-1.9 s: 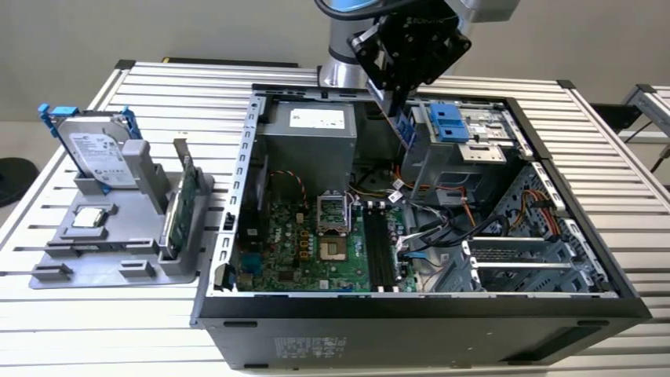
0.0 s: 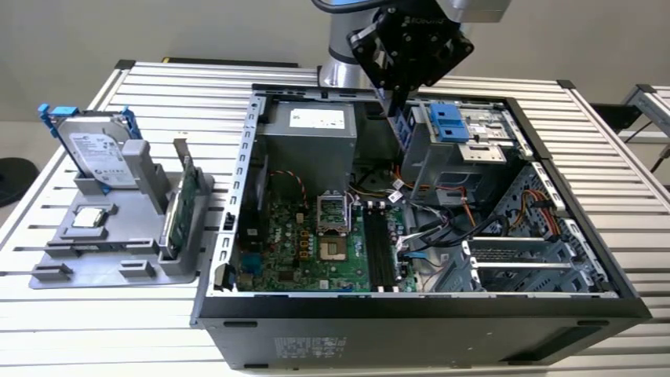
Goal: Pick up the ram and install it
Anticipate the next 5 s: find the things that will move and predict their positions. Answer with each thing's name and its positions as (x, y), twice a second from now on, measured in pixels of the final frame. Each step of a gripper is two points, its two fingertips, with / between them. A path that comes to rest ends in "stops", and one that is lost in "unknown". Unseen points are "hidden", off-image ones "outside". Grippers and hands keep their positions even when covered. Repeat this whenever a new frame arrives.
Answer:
blue RAM stick: (393, 109) (393, 109) (395, 109) (398, 110) (403, 111) (406, 113) (410, 114) stops
gripper: (391, 111)/(391, 111) (391, 111)/(391, 111) (392, 111)/(392, 111) (396, 112)/(396, 112) (401, 114)/(401, 114) (404, 115)/(404, 115) (408, 116)/(408, 116) stops

